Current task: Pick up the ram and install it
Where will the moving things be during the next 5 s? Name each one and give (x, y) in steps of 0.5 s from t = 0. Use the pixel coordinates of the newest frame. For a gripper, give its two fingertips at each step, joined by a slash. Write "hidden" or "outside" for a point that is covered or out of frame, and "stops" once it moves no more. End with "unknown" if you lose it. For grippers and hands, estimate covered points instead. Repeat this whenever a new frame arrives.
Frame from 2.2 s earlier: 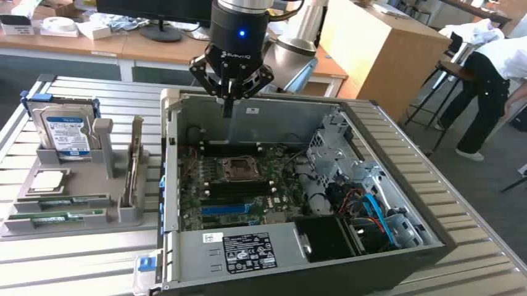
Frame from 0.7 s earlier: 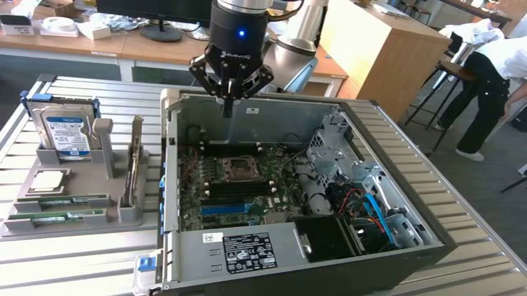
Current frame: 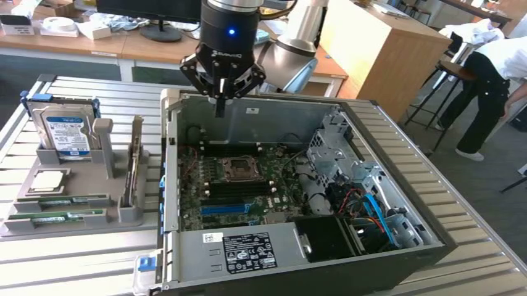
gripper: (219, 114)/(219, 114) (211, 114)/(211, 114) (201, 114)/(201, 114) (190, 113)/(190, 113) (179, 113)/(179, 113) (170, 113)/(170, 113) (160, 113)/(160, 113) (151, 112)/(151, 112) (141, 112)/(141, 112) (132, 112)/(132, 112) (122, 112)/(122, 112)

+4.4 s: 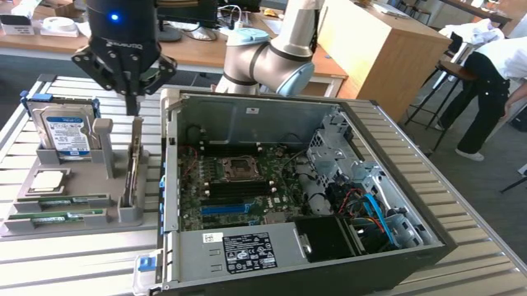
gripper: (134, 112)/(133, 112) (124, 112)/(124, 112) (115, 112)/(115, 112) (106, 112)/(106, 112) (97, 112)/(97, 112) (88, 112)/(88, 112) (78, 112)/(78, 111) (68, 111)/(68, 111) (60, 111)/(60, 111) stops

